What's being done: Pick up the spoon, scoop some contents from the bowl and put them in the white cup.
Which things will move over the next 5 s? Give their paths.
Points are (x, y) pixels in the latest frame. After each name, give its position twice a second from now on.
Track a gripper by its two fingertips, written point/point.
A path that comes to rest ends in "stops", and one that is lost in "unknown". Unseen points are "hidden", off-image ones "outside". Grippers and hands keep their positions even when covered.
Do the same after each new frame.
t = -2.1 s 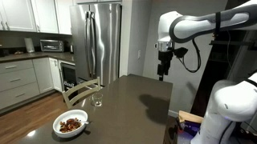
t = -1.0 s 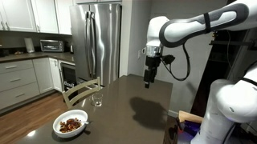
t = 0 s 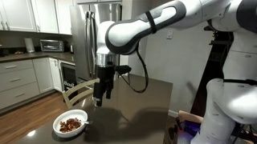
gripper: (108, 99)/(100, 106) (90, 109)/(79, 117) (85, 117)/(72, 124) (84, 126)/(69, 132) (84, 139)/outside (84, 142)/outside (85, 137)/outside (89, 129)/outside (92, 123)/(85, 137) (94, 118)/(88, 131) (97, 114)/(90, 126)

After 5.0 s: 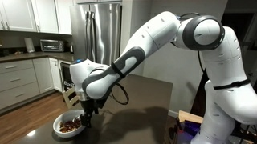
gripper: (97, 114)/(90, 126) (101, 110)/(93, 122) (104, 106)/(95, 115) (103, 105)/(92, 111) (100, 109)/(88, 113) (98, 110)/(86, 113) (100, 107)/(88, 110) (99, 105)/(88, 105) (99, 108)/(88, 106) (100, 113)/(89, 111) (96, 110)/(85, 109)

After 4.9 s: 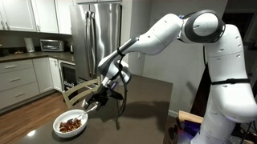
gripper: (96, 110)/(86, 109) (96, 110)/(85, 108) (97, 107)/(86, 103) (95, 106)/(86, 100) (94, 108)/(84, 101) (92, 112)/(82, 105) (95, 112)/(84, 105) (96, 110)/(85, 103) (96, 112)/(85, 104) (95, 112)/(84, 105) (94, 113)/(83, 106)

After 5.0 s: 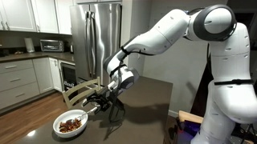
metal spoon: (83, 115) (83, 114) (82, 113) (81, 112) (80, 112) (80, 112) (80, 112) (81, 112) (82, 110) (83, 110) (85, 110)
reddish-brown clump of food: (69, 123) (69, 123) (68, 123) (67, 123) (67, 123) (67, 123) (67, 123) (68, 122) (70, 120) (74, 121) (76, 121)
gripper: (94, 113)/(83, 106) (93, 112)/(82, 104) (90, 111)/(82, 106) (86, 110)/(84, 108) (85, 109)/(85, 109) (85, 109)/(85, 109) (86, 109)/(85, 109) (86, 109)/(86, 109) (88, 106)/(87, 105) (90, 105)/(90, 105) (91, 106)/(90, 106)

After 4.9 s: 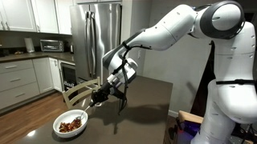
metal spoon: (85, 110) (85, 109) (85, 108) (85, 108) (87, 110) (87, 112) (86, 116) (84, 117) (82, 115) (79, 113) (79, 110)
reddish-brown clump of food: (76, 122) (77, 120) (78, 118) (78, 119) (79, 120) (78, 123) (76, 126) (73, 128) (69, 127) (66, 125) (66, 123)
gripper: (91, 106)/(90, 106) (91, 104)/(91, 104) (91, 102)/(91, 102) (92, 103)/(91, 103) (93, 106)/(93, 106) (93, 108)/(93, 108) (93, 111)/(92, 111) (91, 113)/(90, 113) (89, 114)/(88, 114) (87, 110)/(86, 109) (85, 106)/(85, 105)

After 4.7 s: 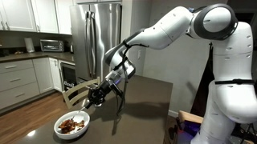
metal spoon: (79, 112) (80, 110) (81, 108) (80, 111) (77, 117) (76, 122) (77, 126) (77, 128) (80, 127) (80, 127) (78, 128)
reddish-brown clump of food: (65, 124) (66, 122) (67, 120) (64, 124) (60, 131) (60, 136) (62, 140) (63, 142) (68, 141) (68, 140) (66, 142)
gripper: (86, 108)/(86, 108) (86, 105)/(85, 104) (91, 103)/(90, 102) (91, 104)/(90, 104) (88, 110)/(87, 110) (88, 115)/(88, 114) (89, 117)/(88, 117) (88, 119)/(88, 119) stops

